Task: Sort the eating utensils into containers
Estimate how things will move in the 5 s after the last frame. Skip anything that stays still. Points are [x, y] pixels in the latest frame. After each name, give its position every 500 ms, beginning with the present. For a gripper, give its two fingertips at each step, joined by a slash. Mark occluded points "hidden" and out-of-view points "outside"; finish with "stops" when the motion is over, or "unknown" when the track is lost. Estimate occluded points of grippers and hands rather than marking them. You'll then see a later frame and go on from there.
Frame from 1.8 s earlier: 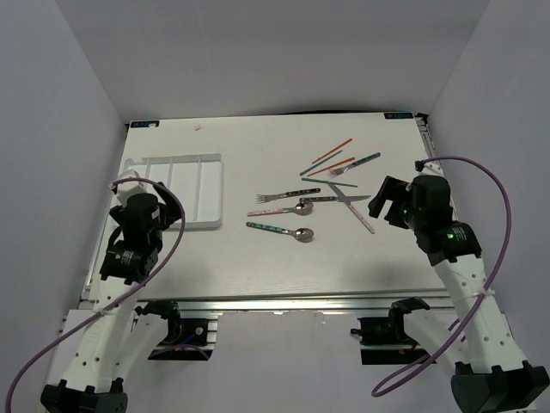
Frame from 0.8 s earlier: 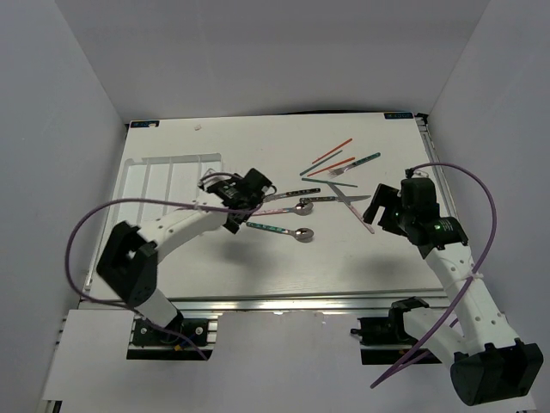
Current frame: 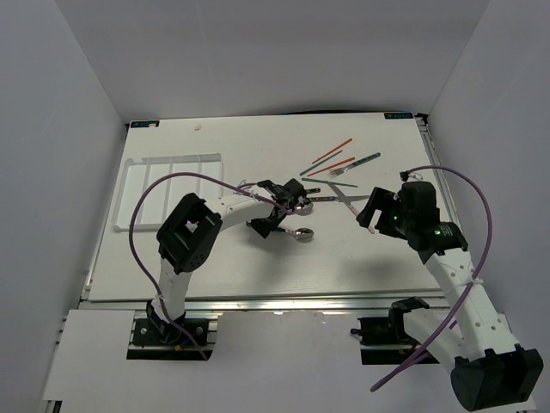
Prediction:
green-handled spoon: [282, 231] [273, 246] [256, 238] [213, 190] [206, 182] [210, 186] stops
robot's left gripper: [262, 231]/[273, 219] [264, 233]/[266, 231] [246, 221]/[249, 220] [207, 163]/[209, 163] [206, 162]/[209, 163] [197, 175]/[222, 176] [255, 162]/[273, 175] [282, 201]/[289, 211] [287, 214]/[290, 219] [284, 208]/[290, 219] [284, 204]/[289, 215]
robot's right gripper: [358, 217]/[384, 225] [357, 215]/[382, 222] [355, 215]/[380, 222] stops

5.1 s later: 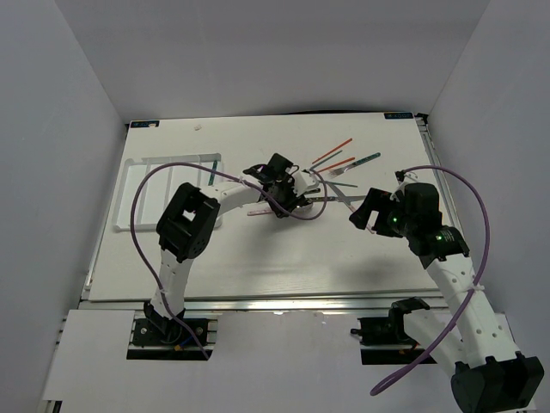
pink-handled spoon: [282, 211] [278, 225] [248, 205] [206, 176] [209, 184] [211, 186] [211, 186] [211, 186] hidden hidden [211, 186]
pink-handled knife: [352, 208] [352, 208] [352, 208] [352, 208] [352, 208] [352, 208] [349, 210] [345, 213] [307, 206] [256, 195] [208, 185]
robot's left gripper: [284, 205]/[289, 215] [282, 221]/[283, 223] [257, 186]/[258, 187] [206, 170]/[209, 170] [200, 184]/[218, 185] [189, 164]/[216, 163] [170, 198]/[199, 192] [172, 208]/[200, 201] [236, 197]/[256, 193] [263, 192]/[274, 189] [229, 174]/[229, 174]
robot's right gripper: [351, 217]/[375, 222] [350, 216]/[374, 221] [349, 215]/[373, 220] [348, 215]/[372, 221] [346, 215]/[370, 221] [353, 210]/[377, 215] [348, 212]/[369, 210] [352, 214]/[352, 214] [313, 204]/[314, 204] [274, 219]/[275, 219] [269, 212]/[290, 208]

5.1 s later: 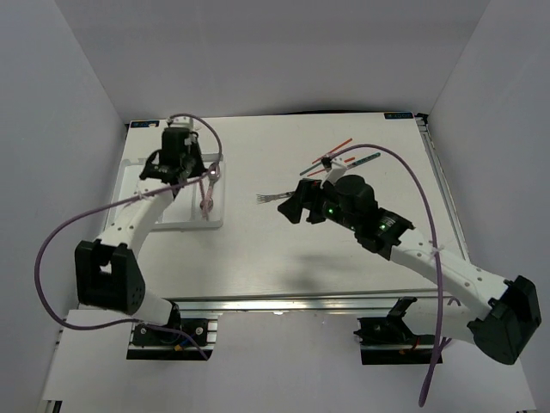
pink-handled knife: [200, 183] [185, 192] stops
black-handled knife: hidden [333, 199] [333, 199] [333, 199] [333, 199] [335, 201] [334, 208] [322, 220] [274, 222] [240, 220] [195, 194]
robot's left gripper: [203, 165]/[203, 165] [186, 175]/[186, 175] [172, 177]/[192, 179] [134, 181]/[162, 168] [147, 217]/[174, 205] [156, 214]/[183, 204] [159, 212]/[187, 203] [205, 212]/[228, 206] [243, 208]/[260, 200] [235, 189]/[235, 189] [169, 149]/[169, 149]
robot's right gripper: [279, 206]/[301, 203] [305, 217]/[329, 212] [309, 219]/[335, 214] [332, 189]/[356, 194] [336, 191]/[352, 200] [331, 196]/[343, 207] [338, 206]/[338, 206] [324, 226]/[325, 226] [264, 222]/[265, 222] [246, 222]/[269, 215] [291, 218]/[316, 213]

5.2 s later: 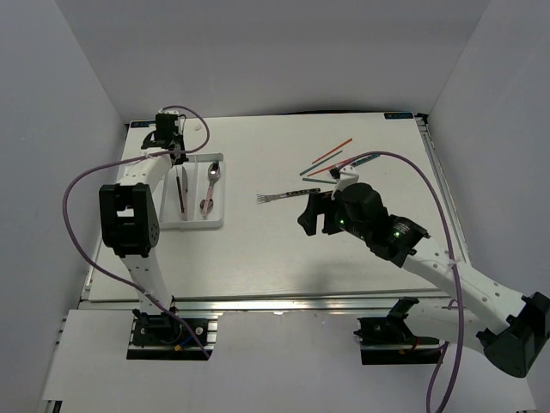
black-handled knife: [179, 184] [189, 191] [191, 192] [191, 192] [191, 192] [191, 192] hidden hidden [191, 192] stops
black-handled fork: [289, 194] [289, 194] [289, 194] [289, 194] [287, 198] [280, 213] [259, 208] [215, 190] [157, 157] [150, 169] [158, 189]
robot's left gripper: [175, 160]/[175, 160] [164, 162]/[185, 160] [135, 188]/[163, 174] [161, 213]/[188, 204] [166, 212]/[192, 203] [198, 208]/[217, 200] [235, 197]/[249, 191] [224, 172]/[224, 172] [121, 128]/[121, 128] [139, 138]/[139, 138] [147, 160]/[154, 162]
robot's right gripper: [299, 218]/[324, 213] [297, 221]/[323, 214] [280, 194]/[302, 183] [286, 198]/[297, 181] [287, 201]/[289, 196] [279, 212]/[280, 211] [251, 209]/[252, 208] [249, 213]/[265, 204] [295, 212]/[314, 205] [296, 232]/[313, 224] [295, 231]/[311, 222]

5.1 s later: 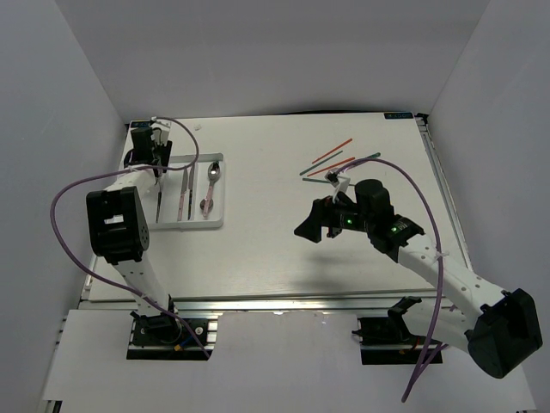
green-handled fork: [355, 163] [355, 163] [355, 163] [355, 163] [365, 169] [375, 186] [317, 200] [294, 205] [182, 178] [155, 176] [154, 187]
robot's left gripper: [141, 158]/[158, 162] [110, 138]/[136, 125] [156, 213]/[181, 200] [168, 210]/[195, 201] [168, 209]/[195, 201] [186, 203]/[210, 196] [285, 188]/[304, 192] [304, 198]/[304, 198] [180, 166]/[180, 166] [154, 166]/[154, 166] [147, 178]/[158, 180]
robot's right gripper: [295, 230]/[311, 221] [303, 189]/[326, 192] [356, 148]/[370, 160] [358, 154]/[375, 164] [376, 160]/[378, 161] [382, 177]/[384, 178] [318, 171]/[320, 171] [298, 176]/[301, 177] [337, 179]/[361, 189] [331, 203]/[355, 206] [328, 205]/[351, 206]

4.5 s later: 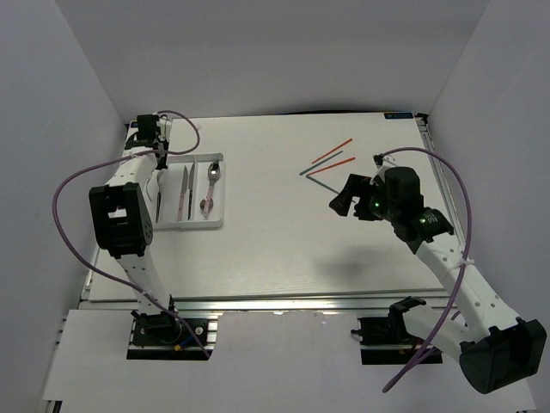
green-handled fork: [154, 176] [154, 187] stops
green chopstick: [331, 189] [331, 189] [331, 189] [331, 189] [331, 189] [329, 193] [308, 214] [282, 209] [269, 211] [270, 210] [278, 207]
robot's left gripper: [153, 166]/[153, 166] [146, 178]/[158, 180] [125, 166]/[152, 157] [143, 210]/[168, 195] [152, 208]/[180, 196] [155, 208]/[182, 197] [160, 207]/[187, 196] [232, 205]/[246, 204] [258, 198]/[270, 198] [257, 196]/[271, 196] [257, 190]/[273, 191]
robot's right gripper: [331, 203]/[354, 206] [328, 205]/[351, 206] [326, 202]/[351, 203] [310, 177]/[326, 170] [309, 187]/[318, 180] [310, 186]/[317, 181] [299, 199]/[299, 199] [276, 182]/[276, 182] [267, 185]/[267, 185] [270, 184]/[270, 184] [282, 182]/[282, 182]

